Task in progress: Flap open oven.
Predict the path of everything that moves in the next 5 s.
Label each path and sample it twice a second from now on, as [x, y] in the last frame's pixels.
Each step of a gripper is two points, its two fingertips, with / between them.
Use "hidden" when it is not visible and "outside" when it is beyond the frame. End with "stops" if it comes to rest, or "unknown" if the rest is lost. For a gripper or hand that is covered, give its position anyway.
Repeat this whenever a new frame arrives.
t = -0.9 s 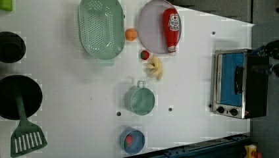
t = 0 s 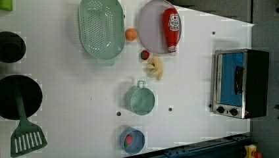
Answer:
blue oven door with black handle: [231, 79] [231, 79] [231, 79] [231, 79] [231, 79] [231, 79] [231, 79] [225, 79] [217, 78] [211, 78] [207, 78]
black robot gripper: [275, 108]/[275, 106] [260, 100]/[260, 97] [256, 89]/[256, 87] [252, 84]/[252, 82] [246, 82]/[246, 80] [241, 83]/[241, 81] [238, 83]/[238, 81] [225, 82]/[225, 80] [208, 81]/[208, 79] [196, 81]/[196, 79] [195, 77]/[195, 75]

